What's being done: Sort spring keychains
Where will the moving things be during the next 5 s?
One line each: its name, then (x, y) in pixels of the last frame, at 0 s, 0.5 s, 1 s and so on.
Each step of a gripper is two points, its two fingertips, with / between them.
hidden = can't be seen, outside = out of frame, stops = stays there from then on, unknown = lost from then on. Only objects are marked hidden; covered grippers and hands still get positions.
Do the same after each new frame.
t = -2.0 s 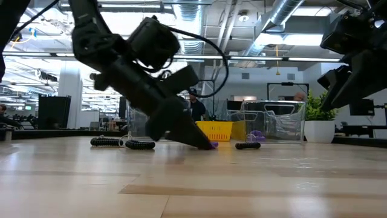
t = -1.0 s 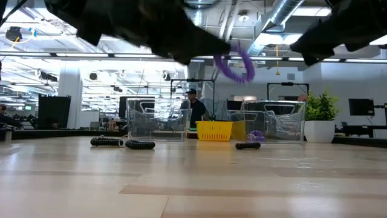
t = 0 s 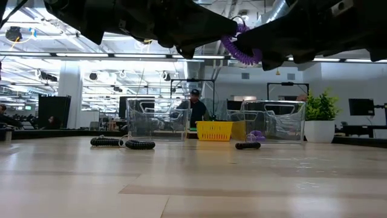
purple spring keychain: (242, 44) (243, 46) (244, 43) (251, 32) (260, 39) (260, 72) (260, 105) (260, 127) (264, 131) (264, 136) (264, 138)
robot's left gripper: (236, 28)/(236, 26) (236, 28)/(235, 27) (236, 34)/(234, 27) (229, 66)/(230, 62) (226, 72)/(228, 68) (227, 72)/(228, 68) (225, 74)/(227, 69) (225, 75)/(226, 70) (225, 75)/(226, 70) (223, 78)/(225, 73) (223, 80)/(224, 75)
robot's right gripper: (240, 41)/(234, 46) (240, 48)/(239, 48) (240, 48)/(239, 48) (251, 27)/(250, 28) (264, 48)/(264, 48) (261, 80)/(261, 81) (255, 113)/(256, 114) (258, 125)/(259, 126) (258, 124)/(261, 125) (251, 78)/(254, 81) (271, 39)/(272, 43)

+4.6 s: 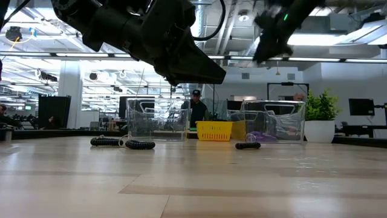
black spring keychain: (248, 145) (248, 145) (248, 145) (248, 145) (248, 145) (249, 145) (247, 135) (245, 118) (242, 102) stops
robot's left gripper: (223, 79)/(224, 75) (223, 79)/(224, 75) (223, 80)/(224, 76) (223, 82)/(224, 79) (223, 82)/(224, 79) (223, 82)/(224, 79) (223, 82)/(224, 79) (223, 81)/(225, 78) (226, 75)/(229, 71) (232, 88)/(235, 85) (233, 86)/(233, 85)
robot's right gripper: (252, 63)/(256, 66) (274, 45)/(274, 49) (280, 86)/(278, 89) (264, 121)/(264, 121) (257, 136)/(258, 135) (253, 138)/(254, 137) (253, 137)/(253, 137) (243, 89)/(243, 89) (239, 75)/(239, 75) stops

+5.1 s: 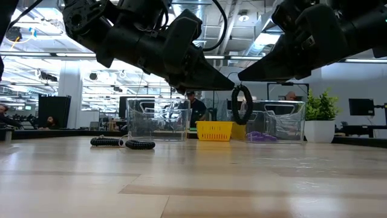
black spring keychain: (242, 104) (242, 103) (242, 103) (241, 105) (216, 97) (155, 84) (156, 84) (157, 94) (163, 136) stops
robot's left gripper: (233, 86)/(233, 86) (233, 86)/(233, 86) (233, 85)/(233, 85) (232, 88)/(232, 87) (211, 80)/(211, 80) (149, 71)/(150, 71) (146, 72)/(147, 72) (153, 83)/(153, 83) (154, 89)/(157, 87) (173, 57)/(171, 51) (172, 26)/(167, 19)
robot's right gripper: (240, 77)/(240, 77) (240, 77)/(240, 77) (241, 77)/(240, 80) (244, 62)/(241, 65) (243, 64)/(242, 66) (243, 65)/(242, 67) (237, 68)/(237, 69) (238, 67)/(238, 69) (239, 68)/(238, 69) (242, 66)/(241, 68) (242, 66)/(241, 68)

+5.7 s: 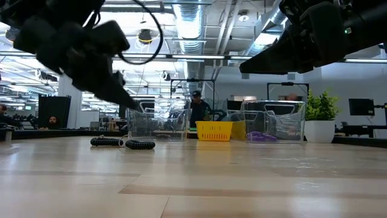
black spring keychain: (106, 142) (106, 142) (106, 142) (109, 141) (112, 140) (118, 138) (121, 135) (129, 125) (139, 114) (153, 75) (153, 67)
robot's left gripper: (137, 107)/(134, 105) (117, 131)/(115, 132) (107, 140)/(106, 141) (102, 148)/(101, 150) (113, 141)/(111, 142) (116, 138)/(115, 139) (120, 135)/(119, 136) (126, 130)/(124, 130) (140, 112)/(139, 113) (153, 71)/(152, 70) (153, 63)/(151, 62)

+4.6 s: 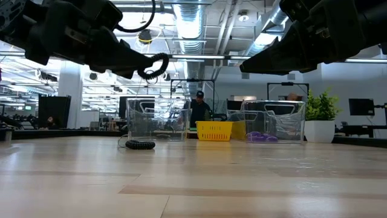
black spring keychain: (153, 67) (154, 67) (155, 67) (156, 69) (156, 76) (160, 77) (171, 62) (176, 59) (170, 80) (163, 101) (162, 112)
robot's left gripper: (152, 64)/(151, 63) (153, 63)/(151, 62) (153, 63)/(151, 62) (157, 68)/(156, 67) (160, 78)/(160, 77) (158, 78)/(158, 78) (178, 61)/(179, 60) (174, 47)/(176, 47) (166, 81)/(167, 80) (162, 106)/(163, 106) (162, 109)/(164, 108)

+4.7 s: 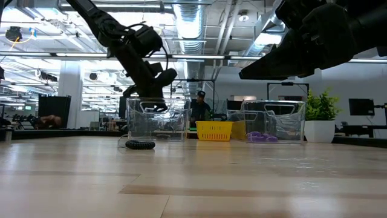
black spring keychain: (160, 110) (163, 114) (165, 124) (165, 133) stops
robot's left gripper: (161, 107)/(163, 106) (162, 114)/(164, 114) (164, 113)/(166, 113) (163, 113)/(167, 112) (168, 90)/(171, 88) (148, 84)/(149, 82) (143, 75)/(143, 73) (138, 109)/(138, 108) (136, 122)/(136, 120) (129, 123)/(129, 119) (129, 123)/(129, 119)
robot's right gripper: (243, 74)/(241, 76) (243, 74)/(241, 76) (244, 75)/(241, 77) (244, 75)/(241, 77) (245, 76)/(242, 78) (245, 77)/(242, 79) (245, 77)/(242, 79) (237, 80)/(236, 81) stops

